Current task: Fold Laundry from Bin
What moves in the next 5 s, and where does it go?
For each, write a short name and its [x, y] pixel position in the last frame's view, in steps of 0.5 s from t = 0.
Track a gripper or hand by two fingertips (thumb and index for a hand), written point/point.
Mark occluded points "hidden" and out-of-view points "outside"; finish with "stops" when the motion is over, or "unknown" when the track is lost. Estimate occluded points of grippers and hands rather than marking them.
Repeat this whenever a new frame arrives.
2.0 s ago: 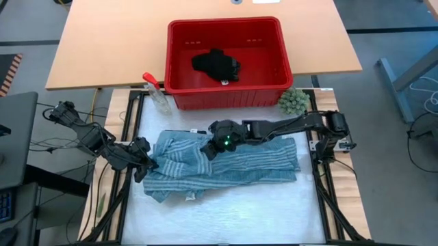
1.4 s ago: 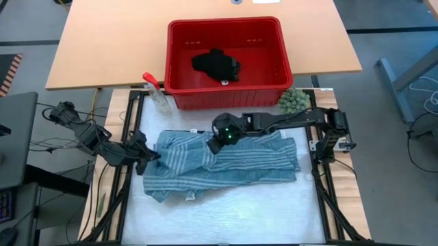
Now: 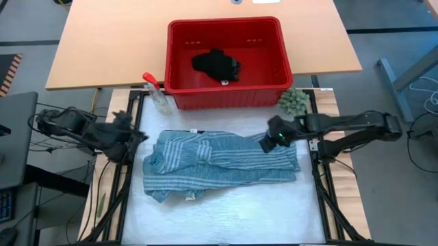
blue striped garment: [219, 165] [219, 165] [218, 165] [216, 165] [221, 161] [219, 160] [211, 160] [198, 161] [187, 163] stops
robot's left gripper: [144, 136]/[147, 139] [186, 141]/[188, 146] [191, 148]/[193, 153] [190, 149]/[192, 154] [211, 150]/[213, 156] [206, 146]/[209, 151] [198, 154]/[201, 159] [178, 136]/[180, 142] [165, 135]/[168, 141] [163, 136]/[165, 143] [174, 154]/[176, 160]
robot's right gripper: [261, 142]/[267, 139] [283, 147]/[293, 145] [274, 153]/[283, 152] [268, 153]/[269, 153] [291, 142]/[291, 142] [301, 133]/[302, 133] [259, 137]/[259, 136] [211, 135]/[211, 135] [172, 151]/[173, 150] [167, 167]/[169, 165] [176, 159]/[178, 156]

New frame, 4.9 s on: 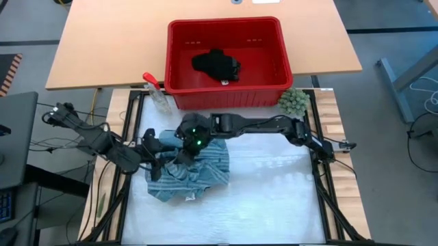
robot's left gripper: [175, 151]/[176, 158] [158, 159]/[159, 162] [157, 145]/[157, 147] [181, 165]/[182, 174] [173, 169]/[174, 178] [167, 170]/[169, 176] [152, 161]/[152, 161] [143, 138]/[145, 143] [178, 180]/[176, 189] [170, 196]/[170, 204] [163, 179]/[163, 184]
robot's right gripper: [174, 162]/[176, 159] [216, 146]/[218, 142] [232, 155]/[233, 150] [237, 157]/[240, 152] [239, 160]/[241, 154] [238, 160]/[240, 154] [232, 165]/[233, 158] [222, 173]/[222, 166] [222, 171]/[223, 164] stops

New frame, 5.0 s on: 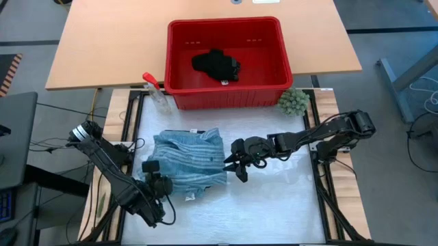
hand on the left: outside outside outside outside [353, 26]/[350, 32] [356, 38]/[352, 42] [366, 65]/[362, 68] [381, 131]/[383, 139] outside outside outside
robot's left gripper: [163, 179]/[163, 184] [154, 170]/[154, 170] [146, 163]/[146, 163] [138, 181]/[138, 181] [149, 174]/[150, 181] [151, 132]/[154, 138] [156, 137]/[157, 143] [158, 132]/[159, 137] [153, 140]/[153, 140] [142, 147]/[142, 147] [140, 152]/[140, 152]
robot's right gripper: [223, 170]/[224, 163] [224, 173]/[224, 166] [221, 178]/[220, 170] [221, 175]/[220, 167] [208, 162]/[208, 154] [204, 159]/[204, 151] [205, 160]/[206, 152] [206, 159]/[206, 151] [206, 156]/[206, 148] [194, 147]/[194, 138] [186, 158]/[187, 151]

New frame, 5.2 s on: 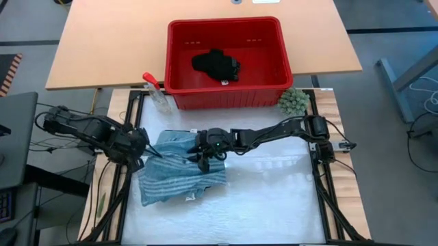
blue striped garment: [182, 167] [182, 167] [182, 167] [182, 167] [182, 167] [182, 167] [183, 167] [187, 166] [233, 162] [268, 118] [261, 156]
robot's left gripper: [141, 152]/[141, 153] [178, 129]/[181, 133] [178, 155]/[180, 158] [173, 152]/[175, 154] [174, 146]/[176, 148] [172, 148]/[177, 154] [171, 149]/[177, 156] [172, 148]/[177, 155] [168, 119]/[170, 129] [162, 112]/[165, 121] [182, 134]/[186, 141]
robot's right gripper: [187, 160]/[188, 153] [185, 155]/[186, 148] [195, 145]/[196, 137] [215, 147]/[217, 142] [223, 136]/[226, 135] [217, 152]/[222, 151] [209, 156]/[212, 155] [213, 151]/[213, 151] [249, 145]/[249, 145] [278, 107]/[278, 105] [264, 176]/[264, 175]

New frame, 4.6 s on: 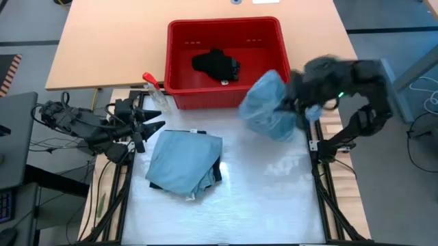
blue striped garment: [274, 107] [258, 168] [255, 180] [254, 180] [253, 180] [249, 179] [242, 177] [235, 174] stops
robot's left gripper: [162, 113]/[166, 122] [196, 145]/[198, 152] [219, 188]/[217, 190] [229, 181]/[227, 191] [236, 177]/[234, 190] [231, 178]/[230, 189] [233, 175]/[233, 175] [227, 164]/[227, 164] [226, 165]/[226, 165] [226, 165]/[226, 165] [225, 173]/[224, 175]
robot's right gripper: [274, 113]/[274, 112] [265, 180]/[264, 179] [259, 184]/[259, 183] [258, 184]/[258, 183] [255, 184]/[255, 182] [249, 179]/[248, 178] [252, 189]/[251, 184] [259, 182]/[259, 169] [261, 181]/[264, 163] [253, 188]/[254, 170] [260, 182]/[260, 182]

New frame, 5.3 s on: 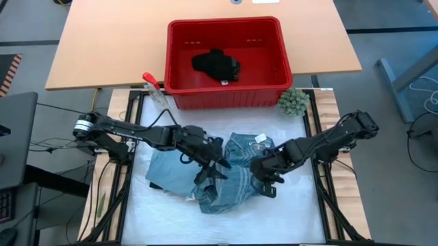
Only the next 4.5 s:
blue striped garment: [235, 174] [235, 174] [235, 174] [239, 160] [245, 137] [251, 114] [245, 146] [245, 170] [250, 174] [252, 174]
robot's left gripper: [230, 169]/[227, 178] [238, 163]/[237, 177] [237, 169]/[237, 181] [239, 172]/[239, 173] [250, 120]/[250, 120] [248, 88]/[248, 88] [240, 165]/[240, 165] [240, 182]/[240, 182] [246, 162]/[246, 162] [246, 147]/[246, 152]
robot's right gripper: [260, 180]/[260, 180] [260, 180]/[260, 179] [258, 177]/[258, 177] [259, 173]/[259, 172] [268, 124]/[268, 123] [268, 82]/[269, 81] [263, 160]/[263, 160] [265, 195]/[265, 195] [270, 173]/[270, 173] [272, 166]/[273, 164]

